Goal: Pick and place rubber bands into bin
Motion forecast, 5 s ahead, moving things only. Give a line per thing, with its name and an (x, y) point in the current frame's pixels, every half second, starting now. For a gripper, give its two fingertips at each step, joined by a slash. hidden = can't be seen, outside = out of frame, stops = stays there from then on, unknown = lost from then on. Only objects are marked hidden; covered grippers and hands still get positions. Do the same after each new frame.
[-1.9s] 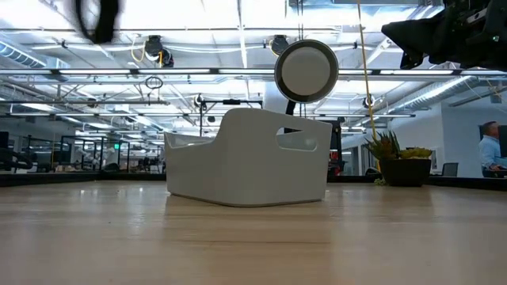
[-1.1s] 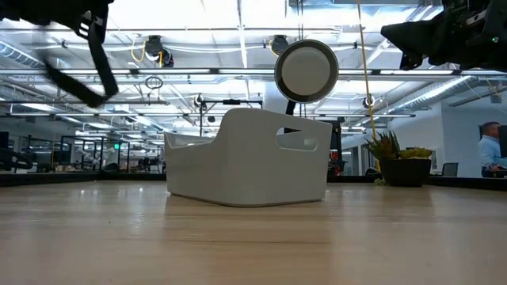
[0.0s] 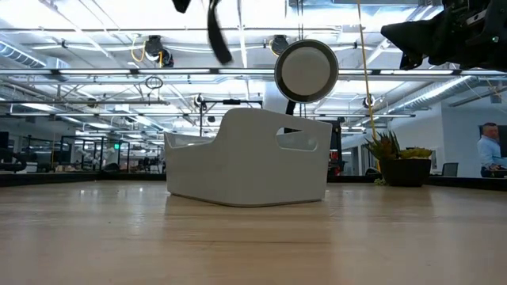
black rubber band: (219, 24) (235, 92) (242, 129) hidden hidden hidden hidden hidden hidden hidden hidden
white plastic bin: (249, 160) (249, 160) (249, 160) (249, 160) (249, 160) (249, 160) (263, 159) (281, 159) (286, 159) stops
robot's left gripper: outside (240, 56)/(240, 55) (233, 96)/(232, 95) (237, 92)/(229, 87) (175, 118)/(173, 118) (146, 168)/(145, 168) (178, 163)/(178, 164) (214, 155)/(214, 155) (225, 151)/(225, 151) (194, 92)/(193, 92) (159, 35)/(159, 35)
robot's right gripper: (382, 29)/(382, 29) (382, 29)/(382, 29) (382, 29)/(382, 30) (382, 30)/(382, 30) (381, 45)/(381, 45) (371, 88)/(371, 88) (359, 99)/(359, 99) (359, 99)/(359, 99) (359, 99)/(359, 99) (360, 85)/(360, 85) (377, 76)/(377, 76)

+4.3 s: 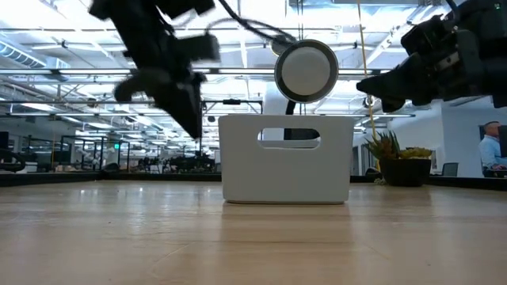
robot's left gripper: (203, 138)/(203, 139) (169, 39)/(169, 39) (152, 17)/(152, 17) (119, 12)/(119, 12) (119, 51)/(119, 51) (116, 60)/(116, 60) (114, 82)/(114, 82) (114, 91)/(110, 90) stops
robot's right gripper: (358, 85)/(358, 85) (372, 87)/(372, 87) (385, 65)/(385, 65) (388, 62)/(388, 62) (388, 67)/(388, 67) (388, 71)/(388, 71) stops

